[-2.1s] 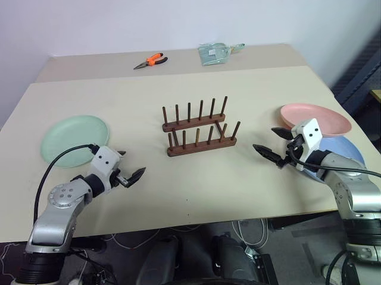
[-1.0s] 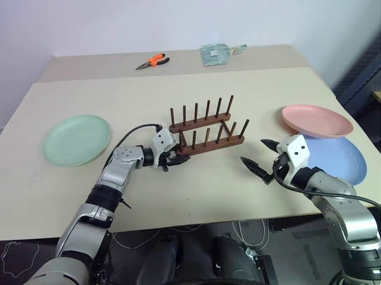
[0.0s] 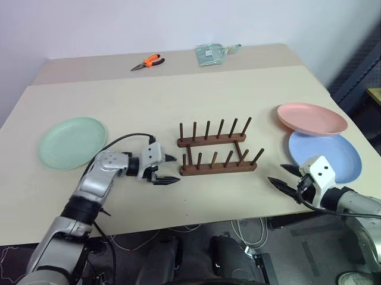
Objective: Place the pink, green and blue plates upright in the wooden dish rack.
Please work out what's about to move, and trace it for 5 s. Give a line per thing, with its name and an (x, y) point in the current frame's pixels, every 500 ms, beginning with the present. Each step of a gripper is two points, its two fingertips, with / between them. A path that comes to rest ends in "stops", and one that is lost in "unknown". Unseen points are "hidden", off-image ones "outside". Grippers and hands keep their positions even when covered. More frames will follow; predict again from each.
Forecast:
wooden dish rack: (218, 149) (217, 141) (217, 131) (216, 123) stops
pink plate: (316, 120) (316, 120) (316, 120) (316, 120) (316, 120) (291, 85) (268, 65) (256, 94) (249, 103) stops
green plate: (76, 141) (76, 141) (76, 141) (76, 141) (76, 141) (76, 141) (76, 141) (76, 141) (76, 141) (76, 141) (95, 122)
left gripper: (177, 159)/(181, 179) (176, 164)/(179, 174) (182, 158)/(185, 165) (188, 155)/(192, 159) (197, 157)/(201, 162) (194, 155)/(198, 160) (192, 153)/(195, 158) (187, 148)/(197, 159) (127, 140)/(143, 146) (50, 146)/(58, 138) (67, 133)/(69, 130)
right gripper: (267, 177)/(280, 165) (265, 170)/(273, 159) (264, 158)/(276, 143) (274, 145)/(286, 129) (318, 131)/(321, 125) (285, 100)/(290, 97) (258, 81)/(263, 80) (256, 95)/(271, 90) (236, 112)/(259, 90) (192, 152)/(202, 118) (184, 153)/(193, 120)

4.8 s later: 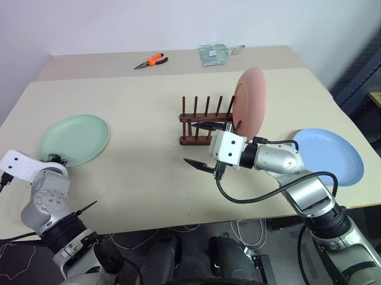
green plate: (76, 141) (124, 93) (165, 92) (190, 76) (205, 65) (213, 86) (219, 103) stops
blue plate: (329, 157) (329, 157) (329, 157) (329, 157) (329, 157) (329, 157) (329, 157) (329, 157) (329, 157) (331, 150) (270, 75)
left gripper: (52, 159)/(54, 155) (89, 95)/(92, 93) (128, 87)/(130, 85) (88, 84)/(107, 82) (97, 107)/(122, 110) (131, 125)/(152, 133) (160, 140)/(177, 152) (162, 140)/(179, 152) (172, 141)/(188, 154) (173, 142)/(189, 156) (156, 132)/(173, 145)
right gripper: (183, 159)/(191, 125) (185, 144)/(196, 112) (187, 124)/(188, 115) (195, 111)/(198, 106) (200, 101)/(216, 96) (202, 106)/(222, 95) (205, 107)/(229, 91) (260, 49)/(299, 28) (283, 145)/(301, 142) (296, 148)/(301, 146) (256, 66)/(261, 65)

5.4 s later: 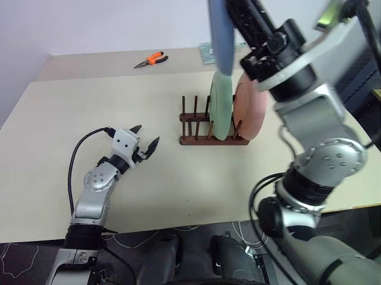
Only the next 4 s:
wooden dish rack: (216, 123) (211, 123) (210, 123) (208, 124) (205, 124) (205, 125) (206, 125) stops
pink plate: (249, 103) (244, 103) (243, 103) (241, 103) (239, 104) (239, 104) (240, 104) stops
green plate: (220, 103) (215, 103) (214, 103) (212, 103) (209, 104) (208, 105) (210, 105) stops
blue plate: (221, 15) (189, 66) (186, 76) (184, 71) (182, 63) (181, 66) (181, 83) (181, 99) (181, 105)
left gripper: (142, 125)/(160, 137) (147, 135)/(164, 147) (151, 139)/(167, 151) (152, 139)/(168, 152) (152, 139)/(168, 152) (152, 140)/(168, 153) (152, 141)/(168, 154) (152, 142)/(168, 155) (149, 142)/(165, 155)
right gripper: (224, 0)/(229, 0) (189, 42)/(193, 41) (185, 54)/(188, 52) (183, 45)/(187, 43) (182, 33)/(186, 31) (188, 27)/(195, 25) (204, 24)/(217, 19) (219, 20)/(239, 14) (258, 49)/(281, 38)

